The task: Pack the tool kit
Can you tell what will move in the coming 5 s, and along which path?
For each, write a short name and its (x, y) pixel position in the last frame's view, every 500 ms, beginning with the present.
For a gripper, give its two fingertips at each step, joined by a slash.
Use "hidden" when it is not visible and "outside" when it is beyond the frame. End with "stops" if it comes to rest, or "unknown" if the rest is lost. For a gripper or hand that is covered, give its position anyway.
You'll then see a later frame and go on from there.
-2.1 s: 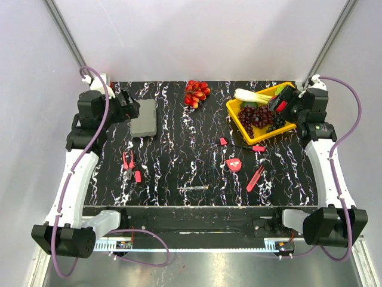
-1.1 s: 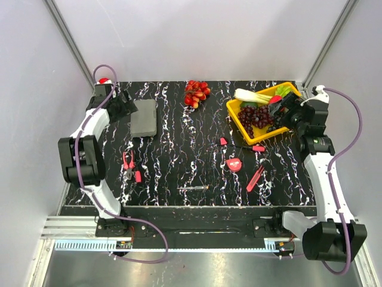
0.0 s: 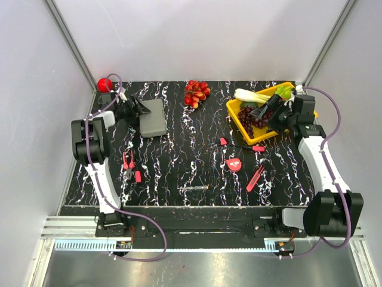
grey plastic tool case: (152, 118) (166, 123) (174, 130) (173, 133) (174, 141) (175, 146) stops
robot's left gripper: (141, 119)/(150, 111) (155, 132)/(164, 126) (162, 141)/(170, 137) (161, 147)/(169, 143) (164, 156)/(170, 153) (151, 149)/(167, 141) (157, 152)/(171, 143) (157, 152)/(170, 144) (161, 151)/(170, 145) stops
robot's right gripper: (252, 113)/(264, 123) (219, 124)/(232, 129) (197, 122)/(209, 125) (182, 128)/(189, 129) (185, 142)/(189, 143) (185, 142)/(197, 144) (188, 138)/(191, 138) (188, 141)/(191, 142) (184, 142)/(187, 142) stops

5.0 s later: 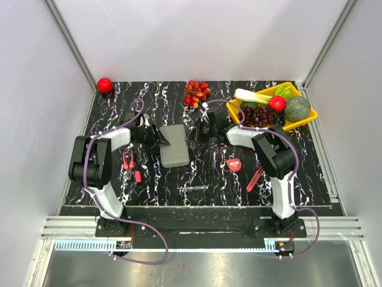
grey plastic tool case: (174, 146) (175, 145) (178, 144) (180, 143) stops
robot's left gripper: (162, 151)/(170, 145) (163, 151)/(170, 145) (165, 151)/(171, 146) (167, 150)/(172, 146) (168, 150)/(172, 146) (166, 150)/(172, 145) (166, 150)/(172, 145) (166, 150)/(172, 145) (167, 150)/(172, 145) (166, 150)/(172, 145) (158, 143)/(170, 136)
robot's right gripper: (186, 141)/(186, 141) (188, 138)/(188, 138) (192, 136)/(192, 136) (197, 135)/(197, 135) (215, 139)/(215, 139) (194, 133)/(200, 133) (192, 136)/(196, 136) (192, 134)/(196, 134) (195, 137)/(198, 137) (195, 137)/(195, 137) (197, 135)/(197, 135)

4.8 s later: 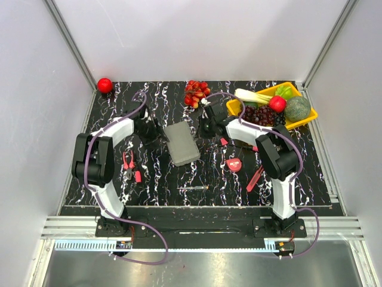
grey plastic tool case: (182, 143) (186, 142) (186, 143) (188, 141) (190, 141) (190, 141) (186, 145) (180, 145) stops
robot's left gripper: (158, 147)/(168, 141) (165, 137)/(179, 130) (172, 128)/(188, 123) (173, 132)/(190, 128) (174, 129)/(191, 124) (174, 131)/(189, 127) (160, 139)/(171, 134) (149, 143)/(161, 136) (142, 141)/(156, 131) (143, 134)/(158, 124) (144, 134)/(159, 124)
robot's right gripper: (196, 137)/(196, 137) (197, 131)/(197, 131) (197, 135)/(197, 135) (197, 132)/(197, 132) (197, 131)/(197, 131) (198, 129)/(198, 129) (207, 133)/(207, 133) (207, 137)/(207, 137) (207, 143)/(215, 145) (217, 139)/(226, 143) (220, 138)/(229, 146)

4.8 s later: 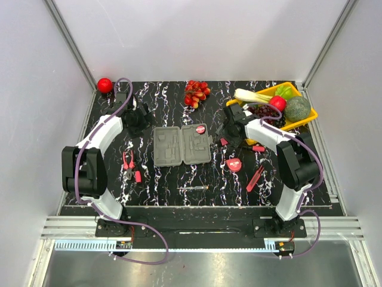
hex key set in red holder: (223, 142) (223, 142) (223, 142) (223, 142) (224, 142) (223, 141) (223, 140) (221, 129) (208, 128) (204, 127) (204, 127)
robot's left gripper: (144, 134)/(158, 125) (145, 134)/(160, 124) (146, 135)/(160, 126) (146, 136)/(161, 127) (147, 136)/(161, 127) (147, 136)/(161, 127) (151, 135)/(165, 126) (175, 133)/(186, 127) (199, 131)/(207, 130) (205, 133)/(207, 133) (206, 134)/(206, 134)
robot's right gripper: (219, 136)/(229, 144) (218, 136)/(227, 145) (220, 138)/(228, 146) (221, 138)/(228, 145) (223, 140)/(228, 145) (223, 140)/(228, 144) (223, 139)/(227, 142) (223, 126)/(228, 129) (205, 126)/(210, 128) (202, 124)/(206, 126) (201, 124)/(207, 127)

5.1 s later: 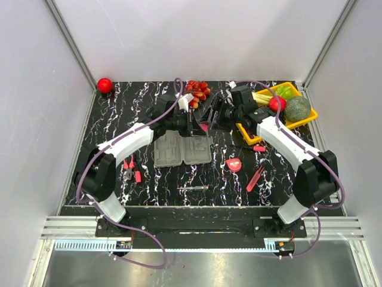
hex key set in red holder: (204, 127) (209, 102) (208, 89) (209, 87) (209, 94) (203, 137) stops
robot's left gripper: (206, 134)/(206, 134) (213, 110)/(213, 110) (215, 96)/(215, 96) (215, 97)/(215, 97) (197, 100)/(203, 100) (177, 134)/(187, 130) (180, 143)/(188, 139) (177, 144)/(186, 141) (177, 147)/(185, 145) stops
robot's right gripper: (199, 122)/(211, 127) (204, 110)/(212, 113) (209, 85)/(214, 85) (209, 89)/(210, 89) (210, 95)/(210, 95) (204, 138)/(204, 138) stops

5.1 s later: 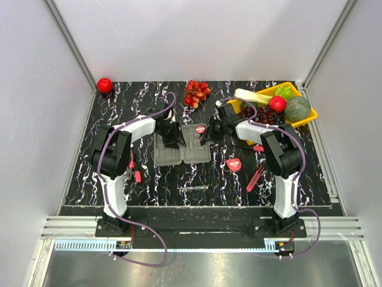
hex key set in red holder: (202, 139) (202, 139) (203, 139) (203, 139) (205, 139) (208, 140) (211, 141) stops
tape roll with red label: (201, 129) (201, 129) (201, 129) (201, 129) (202, 129) hidden hidden (209, 130) stops
robot's right gripper: (203, 139)/(203, 139) (203, 139)/(203, 139) (203, 140)/(203, 140) (203, 140)/(203, 140) (202, 140)/(206, 141) (201, 138)/(212, 141) (211, 140)/(216, 142) (216, 140)/(217, 140) (212, 137)/(212, 137) stops

